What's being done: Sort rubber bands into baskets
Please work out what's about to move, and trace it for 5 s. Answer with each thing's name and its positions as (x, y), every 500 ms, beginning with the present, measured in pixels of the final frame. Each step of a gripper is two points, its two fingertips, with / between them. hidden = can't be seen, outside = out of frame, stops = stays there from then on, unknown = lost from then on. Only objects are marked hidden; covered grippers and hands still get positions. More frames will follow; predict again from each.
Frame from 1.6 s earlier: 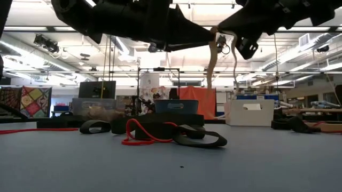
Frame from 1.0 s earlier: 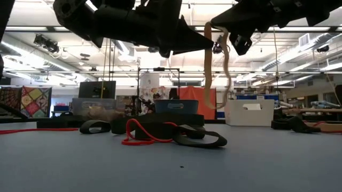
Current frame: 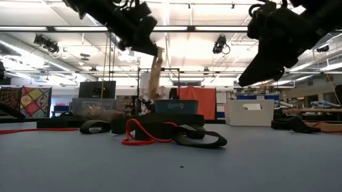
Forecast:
tan rubber band: (156, 75) (131, 89) (111, 100) (108, 104) (116, 110) (121, 111) stops
robot's left gripper: (159, 55)/(159, 55) (135, 69)/(135, 69) (113, 83)/(113, 83) (105, 88)/(107, 89) (107, 83)/(115, 84) (137, 92)/(143, 92) (136, 104)/(140, 107) (131, 107)/(134, 111) (130, 107)/(132, 111) (129, 108)/(130, 111) (127, 108)/(128, 108)
robot's right gripper: (240, 82)/(240, 85) (243, 85)/(242, 88) (250, 99)/(250, 100) (248, 102)/(249, 104) (247, 102)/(248, 104) (246, 102)/(248, 104) (246, 103)/(247, 104) stops

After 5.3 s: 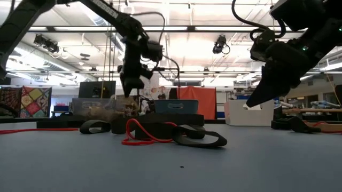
tan rubber band: (120, 106) (104, 99) (99, 106) (97, 108) stops
robot's left gripper: (126, 96)/(126, 97) (108, 89)/(108, 90) (96, 104)/(96, 105) (126, 84)/(129, 85) (164, 69)/(166, 68) (173, 66)/(175, 63) (164, 76)/(166, 73) stops
robot's right gripper: (248, 105)/(248, 106) (251, 104)/(251, 105) (246, 101)/(247, 103) (256, 107)/(256, 110) (286, 108)/(287, 108) (331, 110)/(332, 109) (331, 119)/(333, 117) (333, 129)/(336, 126) (333, 131)/(333, 131) (326, 118)/(329, 115) (339, 129)/(341, 127)

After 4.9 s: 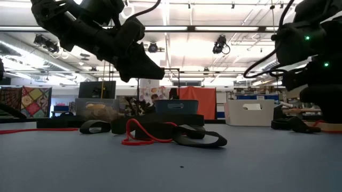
tan rubber band: (326, 127) (316, 119) (263, 93) (234, 76) (241, 82) (245, 82) (230, 68) (227, 64) (209, 66) (180, 70) (150, 73)
thin red rubber band: (325, 128) (317, 127) (274, 125) (245, 116) (248, 119) (246, 128) (240, 132) stops
robot's left gripper: (163, 77)/(164, 75) (166, 72)/(167, 69) (173, 45)/(175, 40) (176, 34)/(177, 23) (201, 55)/(208, 43) (202, 54)/(209, 41) (202, 54)/(209, 40) (221, 49)/(231, 37) (225, 45)/(225, 45) (203, 44)/(203, 44) (161, 55)/(161, 55)
robot's right gripper: (338, 130)/(341, 126) (319, 118)/(319, 118) (251, 68)/(251, 68) (222, 45)/(222, 45) (247, 68)/(247, 68) (236, 43)/(236, 43) (234, 50)/(234, 50) (226, 42)/(226, 42) (228, 41)/(228, 41) (233, 49)/(235, 51) (233, 49)/(236, 52)

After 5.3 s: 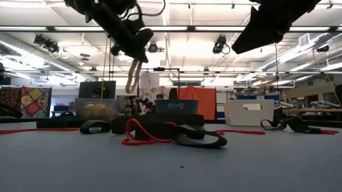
tan rubber band: (134, 74) (120, 89) (110, 99) (106, 101) (103, 103) (102, 108) (103, 111) stops
robot's left gripper: (148, 62)/(148, 62) (131, 75)/(131, 75) (116, 101)/(117, 101) (108, 102)/(114, 101) (105, 85)/(115, 83) (103, 90)/(113, 89) (114, 82)/(122, 79) (119, 77)/(128, 74) (121, 76)/(130, 72) (136, 67)/(143, 62) (154, 53)/(158, 45)
robot's right gripper: (234, 50)/(237, 53) (238, 60)/(241, 62) (236, 61)/(240, 63) (231, 61)/(236, 63) (235, 80)/(240, 82) (238, 91)/(242, 93) (231, 78)/(237, 84) (241, 69)/(246, 73) (243, 73)/(247, 76) (281, 72)/(283, 73) (337, 67)/(332, 73)

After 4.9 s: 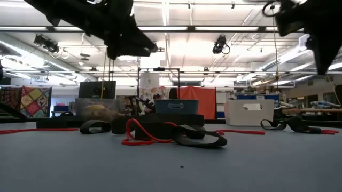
tan rubber band: hidden hidden hidden hidden (320, 110) (277, 106) (241, 98) (230, 86) (218, 71) (202, 72) (155, 69)
robot's left gripper: (151, 54)/(155, 47) (168, 56)/(172, 48) (172, 63)/(177, 56) (173, 63)/(178, 55) (175, 61)/(180, 51) (202, 70)/(210, 58) (216, 65)/(226, 54) (221, 62)/(225, 57) (224, 61)/(224, 60) (224, 62)/(224, 62) (177, 58)/(177, 58)
robot's right gripper: (327, 69)/(325, 74) outside outside outside (306, 104)/(306, 104) (248, 77)/(248, 77) (227, 61)/(227, 61) (219, 51)/(220, 51) (224, 39)/(224, 39) (223, 40)/(224, 40) (226, 73)/(229, 71)

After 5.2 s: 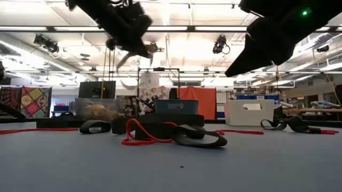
tan rubber band: (136, 68) (115, 78) (104, 93) (100, 105) (99, 108) stops
robot's left gripper: (149, 57)/(149, 57) (120, 71)/(120, 71) (102, 87)/(102, 87) (99, 91)/(105, 93) (104, 91)/(111, 93) (130, 85)/(136, 84) (153, 68)/(156, 62) (169, 70)/(171, 63) (182, 66)/(184, 56) (195, 74)/(199, 64) (204, 68)/(206, 58)
robot's right gripper: (228, 76)/(231, 73) (226, 76)/(230, 74) (227, 77)/(230, 75) (225, 80)/(229, 78) (225, 81)/(229, 79) (276, 101)/(275, 97) outside outside outside outside outside

